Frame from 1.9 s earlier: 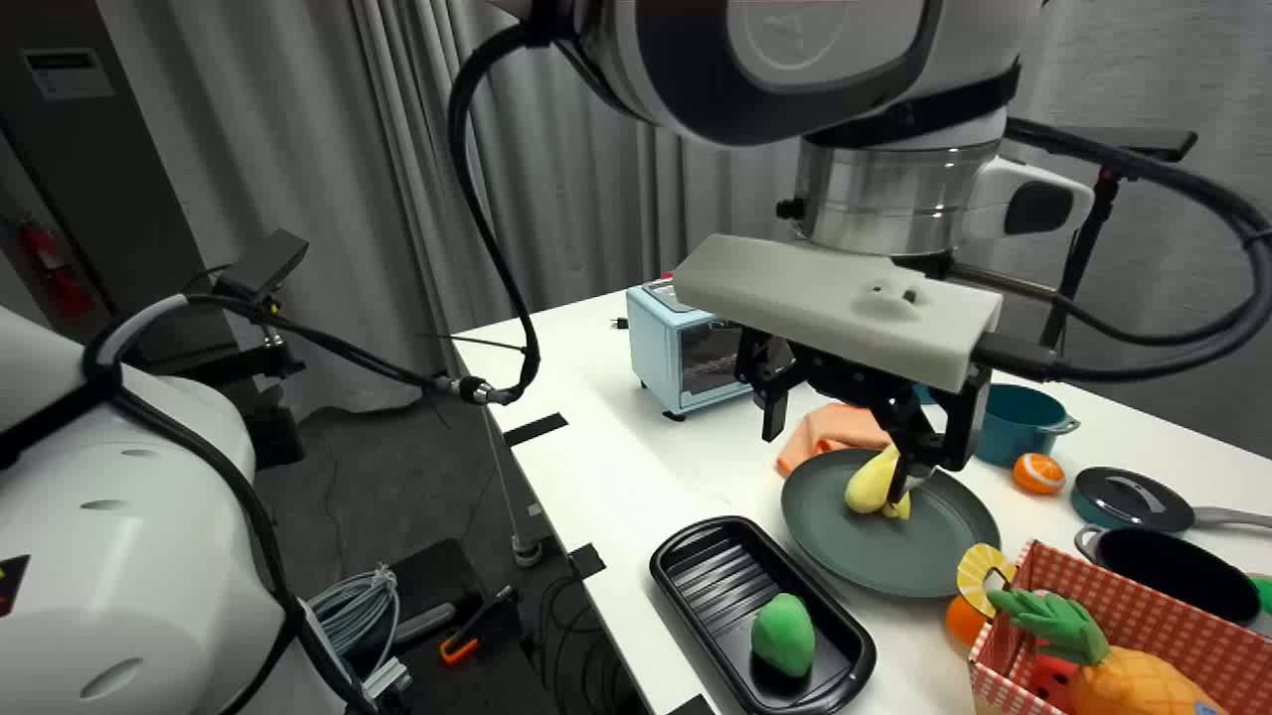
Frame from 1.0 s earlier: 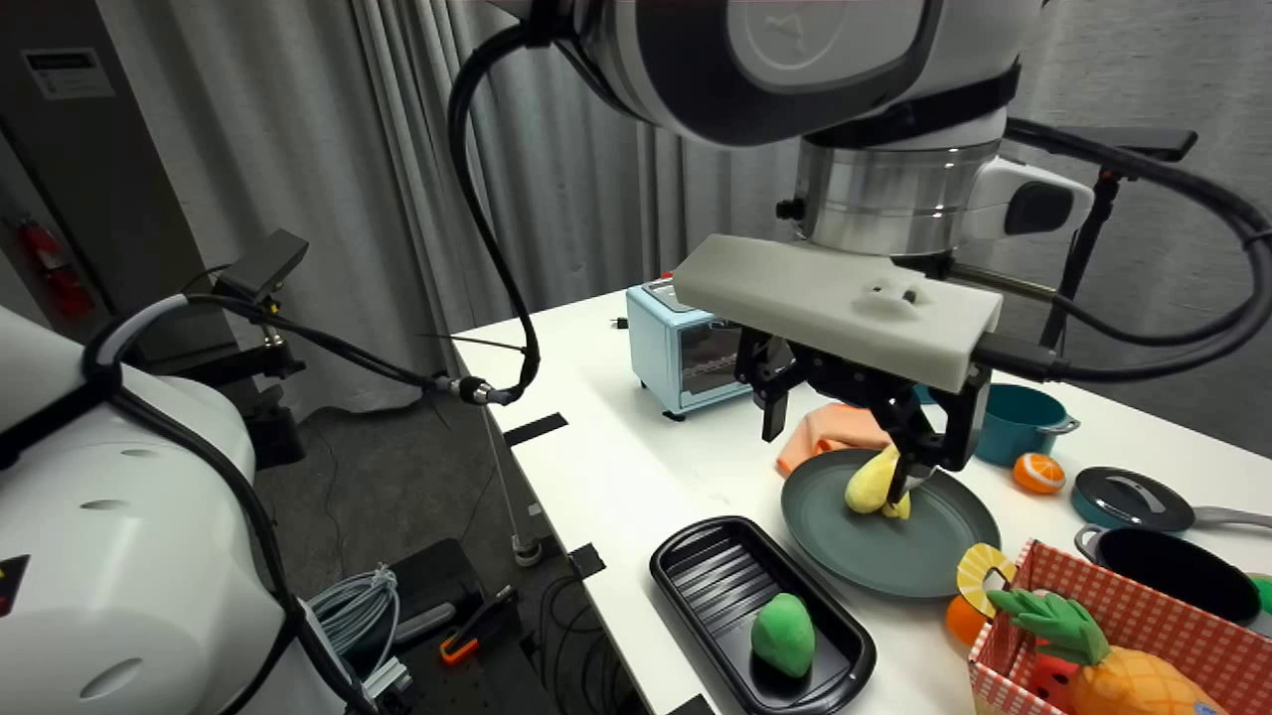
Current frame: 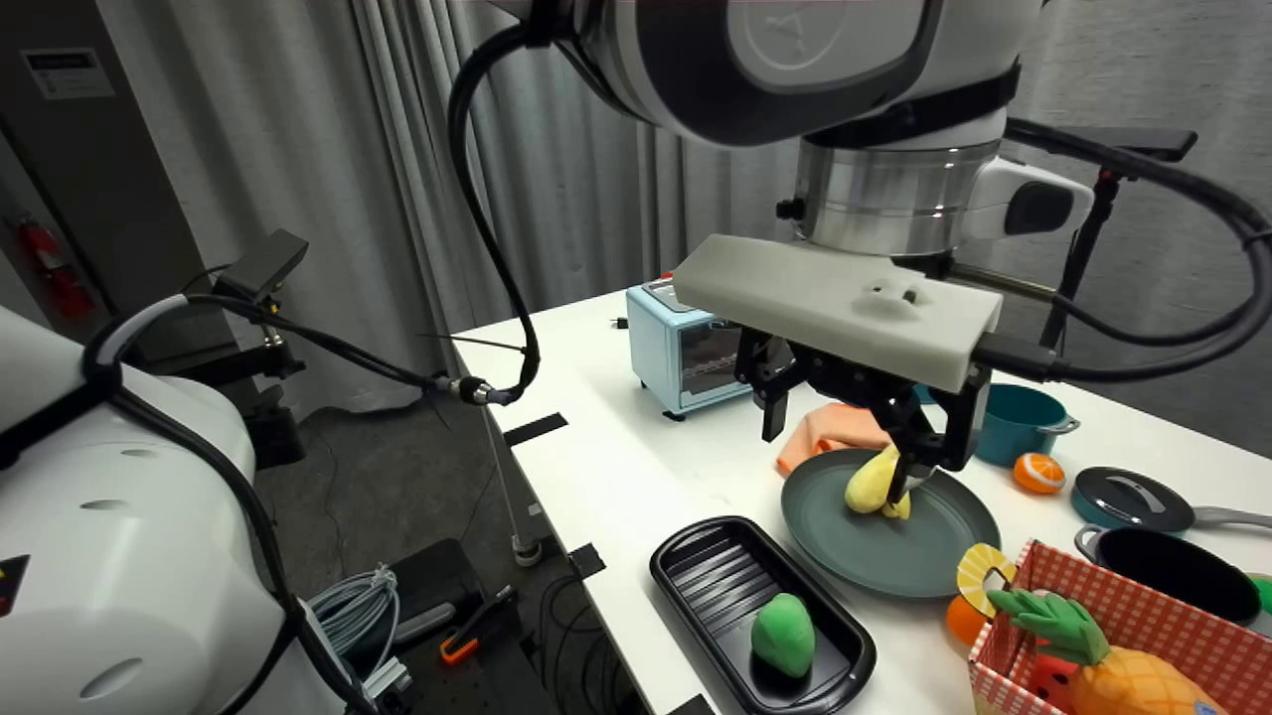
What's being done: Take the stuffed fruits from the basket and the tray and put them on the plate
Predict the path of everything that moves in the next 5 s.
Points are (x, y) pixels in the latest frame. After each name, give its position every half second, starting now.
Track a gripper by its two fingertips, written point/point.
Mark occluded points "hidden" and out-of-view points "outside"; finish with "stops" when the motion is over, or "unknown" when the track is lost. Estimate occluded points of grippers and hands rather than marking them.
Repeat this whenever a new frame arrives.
gripper: (889, 492)/(777, 436) (889, 492)/(777, 436) (889, 492)/(777, 436) (889, 492)/(777, 436) (889, 492)/(777, 436) (938, 466)/(823, 417) (1082, 459)/(953, 410) (1216, 582)/(1072, 508) (1227, 675)/(1095, 588) outside/(1090, 644) outside/(1104, 679)

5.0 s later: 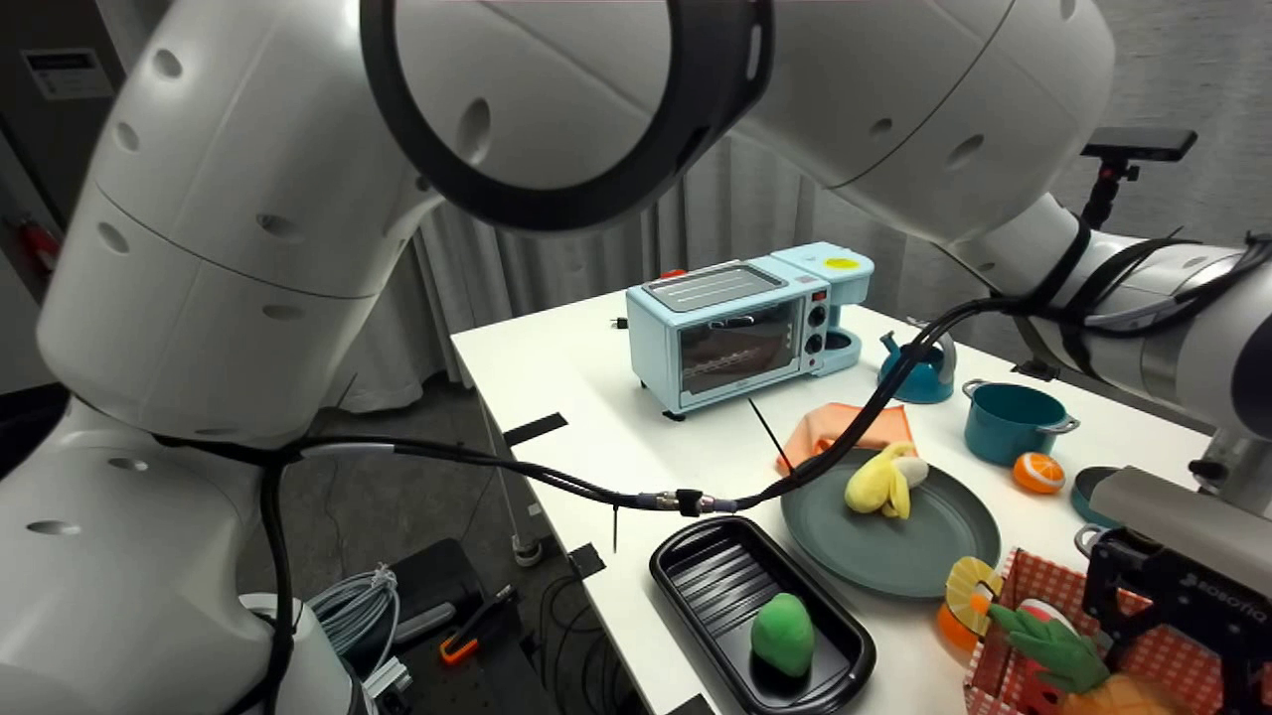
plush pineapple: (1097, 685) (1129, 681) (1196, 511) (1134, 373) (1000, 366) (968, 399) (937, 431) (917, 452) (914, 458) (896, 523) (888, 544)
gripper: outside/(1104, 679) (1166, 705)/(1147, 691) (1249, 523)/(1233, 517) (1151, 346)/(1139, 344) (1004, 355)/(996, 353) (958, 404)/(949, 402) (940, 433)/(932, 430) (931, 442)/(923, 440) (928, 447)/(919, 444) (960, 447)/(903, 429) (975, 430)/(889, 406)

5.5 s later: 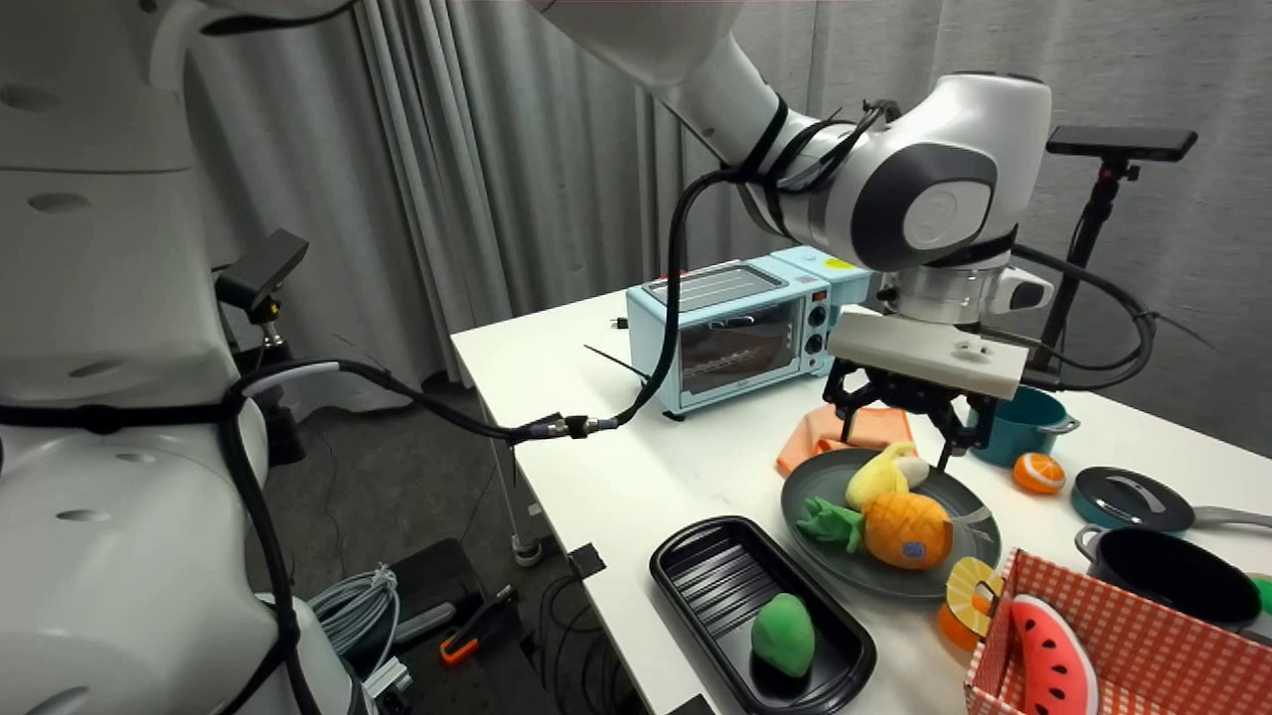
green plush pear: (783, 634) (783, 634) (783, 634) (783, 634) (783, 634) (785, 629) (815, 588) (891, 466) (935, 404) (948, 403) (950, 423)
gripper: (935, 468)/(850, 439) (887, 531)/(806, 495) (864, 587)/(783, 547) (840, 614)/(760, 572) (829, 642)/(750, 600) (807, 640)/(764, 617) (824, 592)/(808, 585) (903, 475)/(887, 471) (944, 389)/(929, 387) (958, 421)/(944, 418) (960, 440)/(946, 437)

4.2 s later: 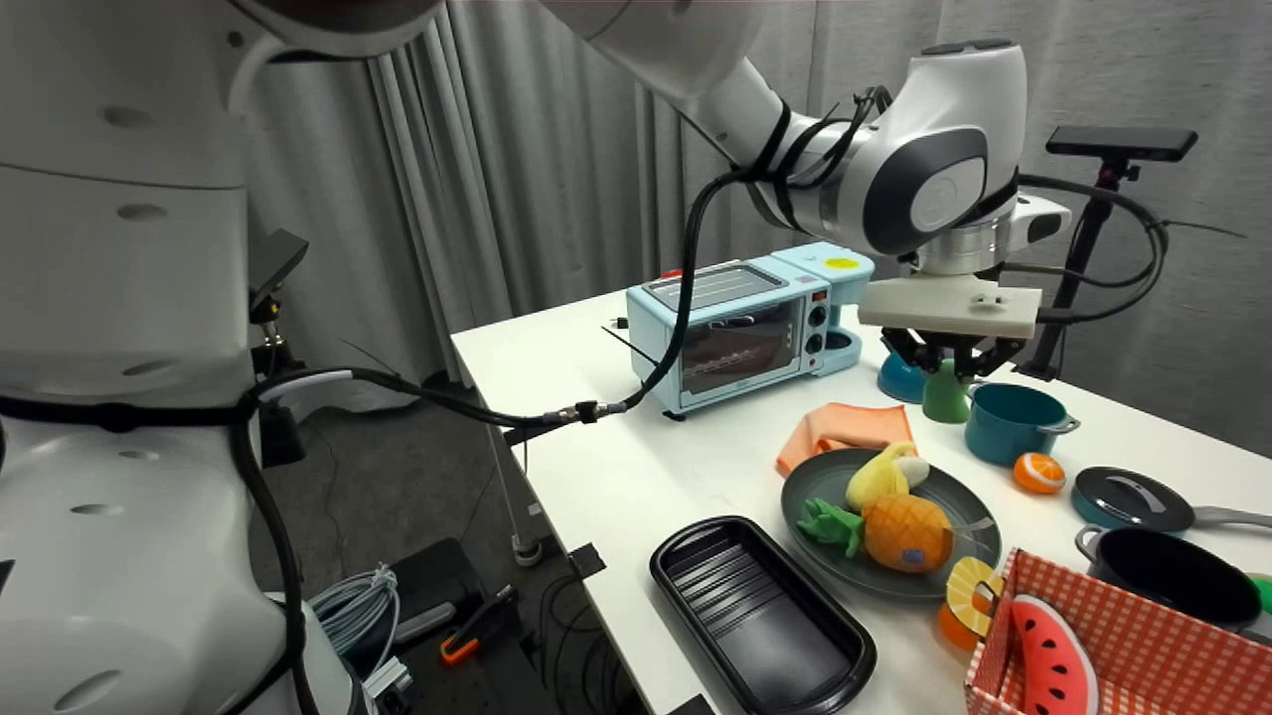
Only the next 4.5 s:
green plush pear: (946, 391) (949, 411) (951, 431) (958, 465) (964, 509) stops
gripper: (953, 396)/(939, 394) (960, 431)/(946, 429) (961, 443)/(946, 439) (984, 445)/(923, 432) (995, 435)/(913, 419) (1003, 411)/(918, 396) (1029, 390)/(936, 376) stops

